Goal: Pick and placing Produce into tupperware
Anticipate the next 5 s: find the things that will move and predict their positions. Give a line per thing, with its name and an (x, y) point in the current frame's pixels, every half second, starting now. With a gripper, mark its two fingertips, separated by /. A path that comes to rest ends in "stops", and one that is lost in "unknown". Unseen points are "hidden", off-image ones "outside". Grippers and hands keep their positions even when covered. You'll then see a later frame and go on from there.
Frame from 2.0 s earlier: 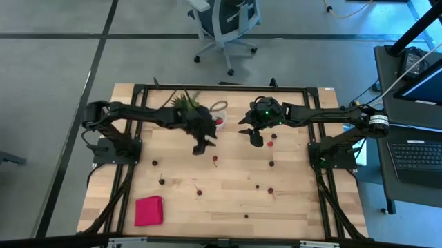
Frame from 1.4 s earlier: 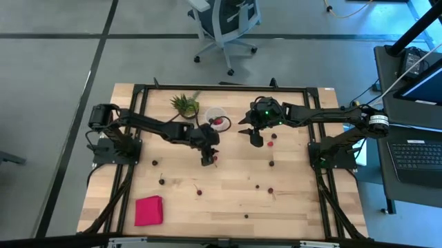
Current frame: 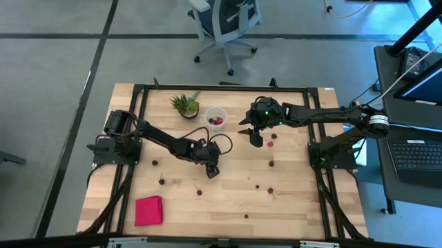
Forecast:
robot's left gripper: (215, 157)/(218, 162) (212, 157)/(214, 162) (208, 160)/(211, 165) (209, 159)/(210, 160) (212, 128)/(212, 129) (217, 113)/(218, 114) (217, 115)/(218, 116) (217, 114)/(218, 118) (219, 112)/(221, 119) (207, 118)/(208, 125) (200, 126)/(201, 133)
robot's right gripper: (239, 132)/(239, 125) (239, 132)/(239, 125) (239, 132)/(239, 125) (239, 132)/(239, 125) (238, 132)/(238, 124) (238, 132)/(238, 124) (238, 132)/(238, 124) (238, 132)/(238, 124) (251, 135)/(252, 128) (263, 138)/(267, 131) (266, 145)/(270, 134)

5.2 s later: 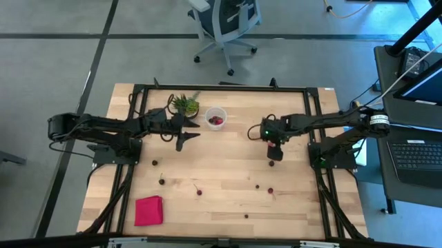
bright red cherry: (270, 144) (270, 144) hidden hidden (235, 117) (223, 119) (215, 121) stops
robot's right gripper: (269, 150)/(271, 138) (270, 151)/(272, 141) (269, 149)/(270, 143) (265, 145)/(266, 142) (235, 119)/(235, 115) (218, 116)/(218, 112) (218, 115)/(219, 112) (218, 119)/(218, 115) (218, 119)/(218, 114) (218, 121)/(219, 113) (241, 121)/(243, 113)

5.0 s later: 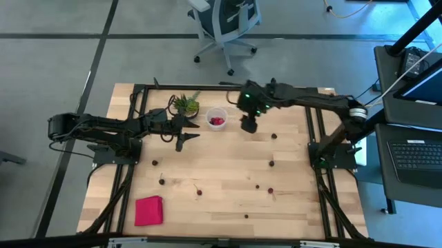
dark round berry: (274, 136) hidden hidden hidden hidden (241, 109) hidden hidden hidden hidden hidden
robot's right gripper: (241, 121)/(243, 113) (265, 134)/(268, 126) (272, 139)/(275, 131) (272, 141)/(276, 134) (273, 139)/(274, 136) (246, 117)/(247, 113) (221, 106)/(222, 102) (213, 120)/(213, 116) (215, 123)/(215, 118) (215, 122)/(215, 119) (225, 120)/(225, 117)

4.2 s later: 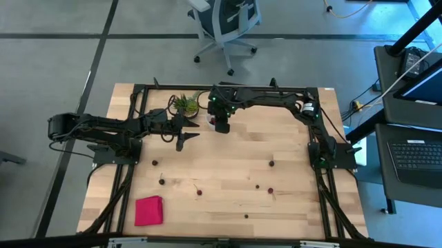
robot's right gripper: (215, 123)/(215, 118) (216, 121)/(216, 118) (234, 123)/(234, 119) (258, 143)/(259, 140) (266, 160)/(268, 153) (268, 165)/(269, 154) (271, 169)/(273, 158) (271, 167)/(273, 161) (270, 165)/(271, 161) (238, 135)/(239, 129) (218, 120)/(218, 115)

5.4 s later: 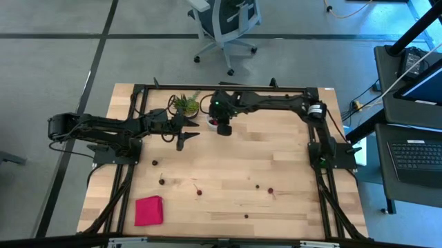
robot's right gripper: (216, 122)/(216, 117) (217, 124)/(217, 119) (216, 124)/(217, 118) (223, 126)/(223, 120) (253, 150)/(254, 145) (255, 179)/(255, 173) (257, 189)/(257, 183) (258, 189)/(257, 184) (255, 178)/(255, 176) (232, 134)/(232, 132) (221, 113)/(221, 111)

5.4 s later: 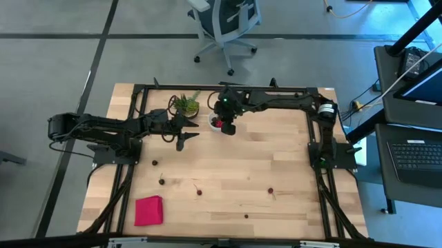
robot's right gripper: (218, 120)/(218, 118) (219, 122)/(219, 120) (218, 123)/(219, 120) (218, 123)/(218, 120) (218, 123)/(218, 120) (218, 123)/(219, 120) (221, 126)/(221, 120) (247, 147)/(247, 140) (259, 180)/(259, 173) (267, 193)/(268, 185) (270, 195)/(270, 188)

